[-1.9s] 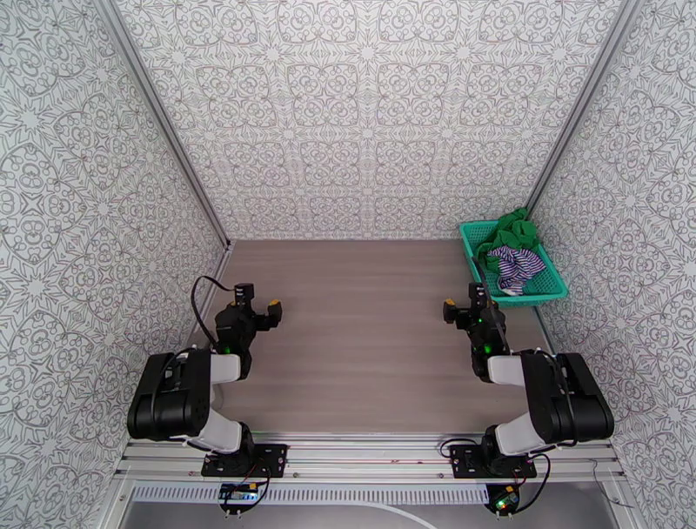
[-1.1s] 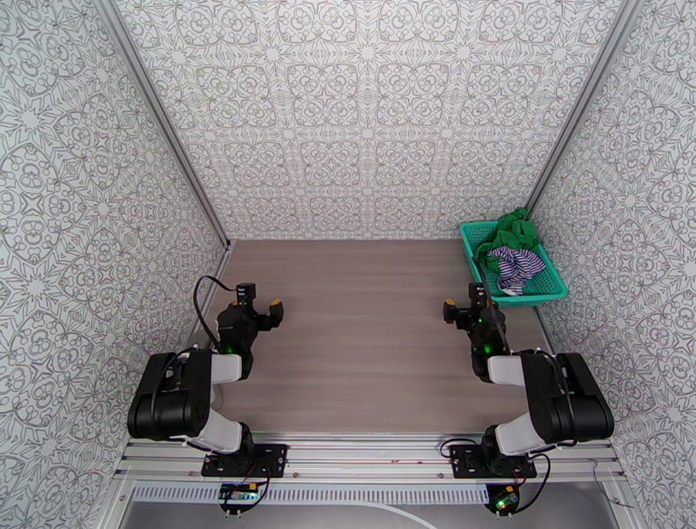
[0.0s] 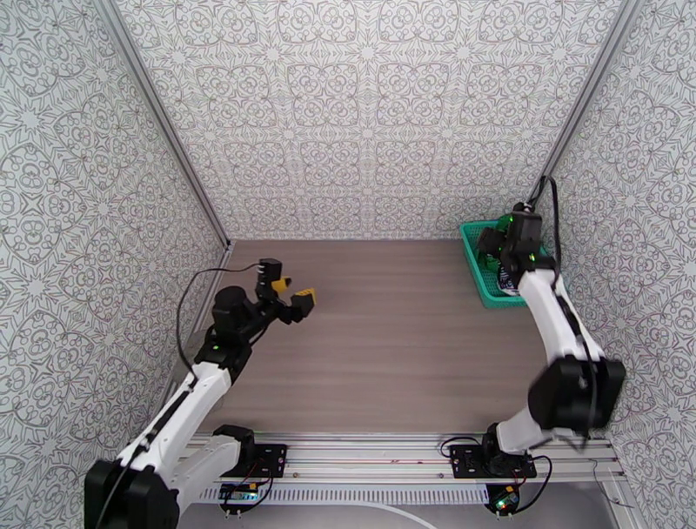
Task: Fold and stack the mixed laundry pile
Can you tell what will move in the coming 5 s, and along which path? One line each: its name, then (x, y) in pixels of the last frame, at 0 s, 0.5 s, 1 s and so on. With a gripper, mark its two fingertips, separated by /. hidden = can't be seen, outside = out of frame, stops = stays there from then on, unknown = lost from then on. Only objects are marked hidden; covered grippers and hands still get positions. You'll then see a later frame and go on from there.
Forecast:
green t-shirt: (508, 239) (508, 239) (507, 240) (502, 233) (461, 226) (396, 263) (398, 309) (401, 318) (401, 318) (401, 317) (398, 300)
left gripper: (289, 279)/(313, 290) (311, 290)/(328, 298) (316, 290)/(332, 297) (320, 290)/(335, 298) (318, 286)/(334, 297) (306, 285)/(323, 306) (319, 310)/(339, 323) (349, 318)/(364, 327) (381, 321)/(390, 327) (408, 321)/(410, 325) (375, 280)/(376, 284)
right gripper: (478, 246)/(505, 246) (493, 235)/(513, 238) (494, 238)/(502, 240) (481, 224)/(485, 224) (447, 193)/(450, 195) (419, 205)/(422, 208) (394, 264)/(397, 270) (403, 295)/(407, 301) (421, 316)/(424, 321) (438, 334)/(441, 338) (477, 269)/(476, 274)

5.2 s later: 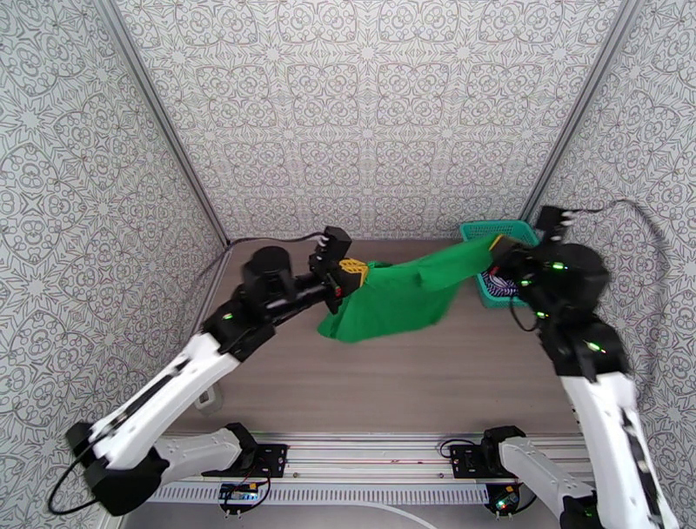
green t-shirt: (398, 294) (388, 313) (385, 314) (383, 312) (381, 311) (379, 309) (376, 307) (374, 300) (370, 254) (367, 208) (367, 199)
left gripper: (365, 267)/(367, 271) (336, 235)/(337, 239) (326, 259)/(329, 265) (318, 286)/(323, 294) (311, 310)/(317, 320) (309, 309)/(313, 317) (306, 309)/(310, 315) (301, 301)/(303, 305) (273, 248)/(276, 252) (246, 194)/(249, 200) (238, 188)/(242, 194)
right gripper: (495, 242)/(493, 247) (461, 211)/(459, 217) (458, 250)/(455, 258) (457, 293)/(453, 304) (457, 331)/(451, 344) (455, 331)/(451, 341) (454, 332)/(451, 339) (455, 322)/(452, 326) (471, 246)/(468, 252) (488, 170)/(483, 177) (493, 157)/(487, 166)

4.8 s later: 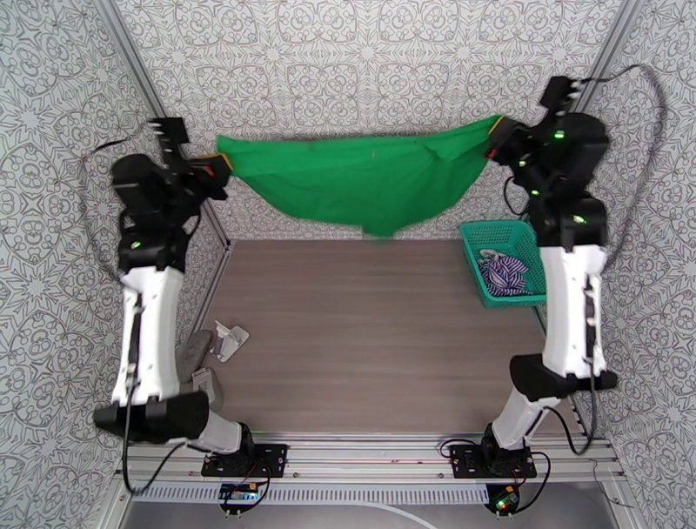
green t-shirt: (364, 177) (373, 242) (381, 294) (381, 294) (381, 294) (379, 296) (377, 298) (376, 298) (376, 298) (380, 303) (383, 316)
left gripper: (227, 159)/(231, 164) (258, 247)/(264, 254) (285, 317)/(292, 326) (295, 312)/(302, 321) (304, 307)/(311, 316) (303, 328)/(309, 335) (302, 349)/(306, 355) (304, 351)/(308, 356) (308, 347)/(311, 352) (304, 349)/(307, 354) (298, 344)/(305, 354)
right gripper: (499, 120)/(494, 127) (480, 232)/(473, 242) (462, 321)/(453, 332) (450, 316)/(443, 327) (438, 310)/(432, 322) (448, 320)/(442, 332) (458, 329)/(452, 341) (459, 338)/(460, 351) (458, 347)/(468, 360) (470, 346)/(473, 353) (476, 340)/(472, 351)

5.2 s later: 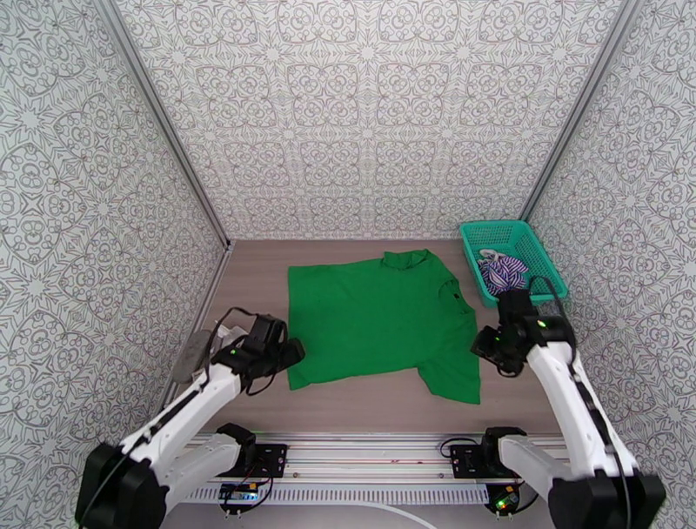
green t-shirt: (384, 321) (384, 321) (384, 321) (384, 319) (383, 316) (381, 309) (378, 303) stops
left gripper: (296, 342)/(304, 354) (298, 362)/(306, 374) (296, 381)/(299, 385) (295, 374)/(298, 378) (294, 365)/(297, 370) (289, 352)/(293, 357) (285, 339)/(289, 344) (281, 323)/(288, 333) (294, 326)/(299, 334) (299, 333)/(302, 339) (302, 330)/(306, 335)
right gripper: (478, 337)/(472, 351) (462, 366)/(480, 379) (464, 379)/(478, 395) (467, 361)/(477, 374) (466, 341)/(474, 351) (455, 313)/(461, 319) (444, 290)/(450, 295) (438, 291)/(450, 299) (432, 304)/(444, 311) (428, 310)/(439, 317) (427, 310)/(438, 317)

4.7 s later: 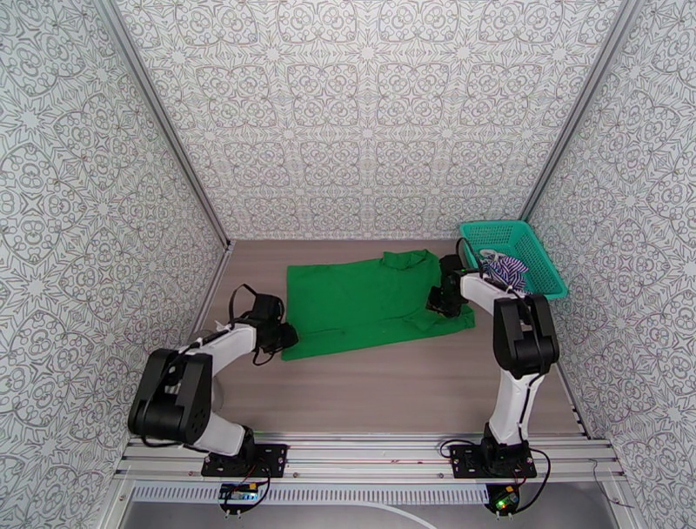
green t-shirt: (377, 304) (377, 304) (371, 312) (366, 328) stops
left gripper: (294, 336)/(297, 341) (308, 325)/(312, 331) (309, 329)/(313, 335) (301, 343)/(304, 348) (298, 335)/(302, 341) (292, 303)/(298, 310) (286, 271)/(295, 280) (286, 270)/(294, 280) (285, 269)/(293, 278) (283, 271)/(289, 280) (283, 278)/(288, 284)
right gripper: (427, 307)/(439, 313) (426, 312)/(437, 319) (422, 326)/(431, 334) (424, 353)/(432, 360) (424, 353)/(433, 361) (417, 316)/(427, 323) (409, 280)/(420, 286) (411, 276)/(419, 280) (417, 267)/(422, 270) (422, 256)/(426, 259) (423, 254)/(427, 257)

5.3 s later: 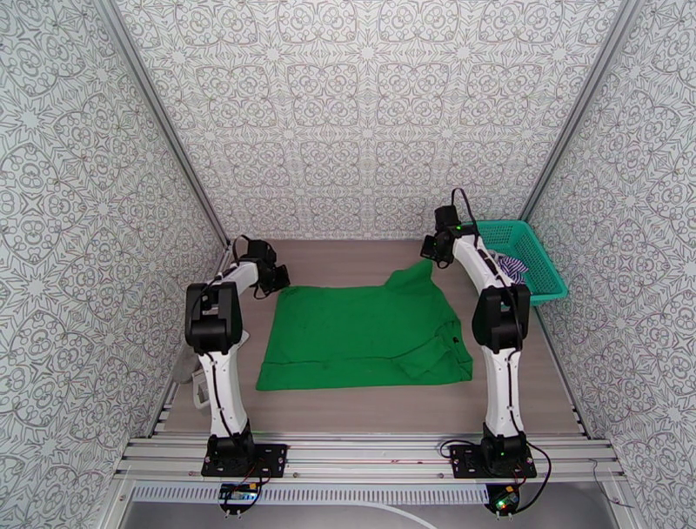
left gripper: (285, 282)/(288, 286) (284, 278)/(288, 284) (282, 274)/(288, 282) (282, 275)/(288, 283) (284, 283)/(287, 288) (280, 283)/(284, 288) (278, 291)/(281, 295) (277, 312)/(280, 317) (274, 317)/(278, 324) (271, 312)/(276, 321) (270, 312)/(276, 322)
right gripper: (423, 256)/(427, 259) (426, 260)/(430, 263) (428, 263)/(432, 267) (430, 266)/(434, 269) (430, 268)/(434, 271) (433, 274)/(437, 277) (438, 290)/(442, 293) (441, 316)/(445, 320) (442, 328)/(446, 331) (442, 331)/(447, 334) (440, 340)/(446, 344)

